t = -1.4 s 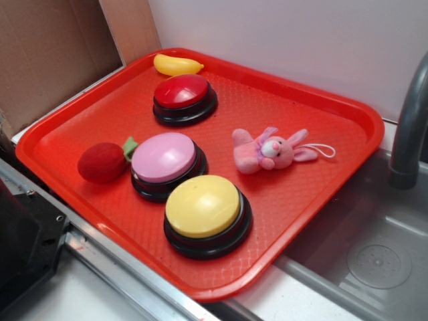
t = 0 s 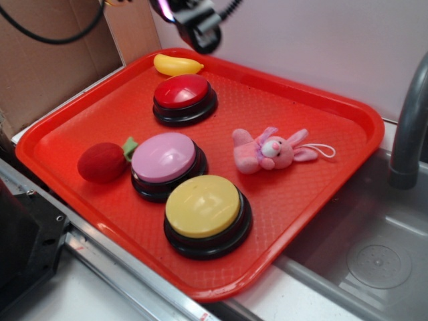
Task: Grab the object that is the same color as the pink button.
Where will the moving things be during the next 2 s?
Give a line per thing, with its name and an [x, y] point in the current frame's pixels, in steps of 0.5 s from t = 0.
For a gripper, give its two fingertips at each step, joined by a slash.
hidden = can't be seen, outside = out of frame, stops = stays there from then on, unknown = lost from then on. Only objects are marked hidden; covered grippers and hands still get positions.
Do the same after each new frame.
pink plush bunny: [272, 151] [276, 151] [281, 152] [267, 144] [259, 140]
robot's right gripper: [188, 26]/[214, 48] [236, 96]/[259, 127] [252, 142]/[280, 172] [260, 153]/[285, 178] [213, 98]/[234, 108]

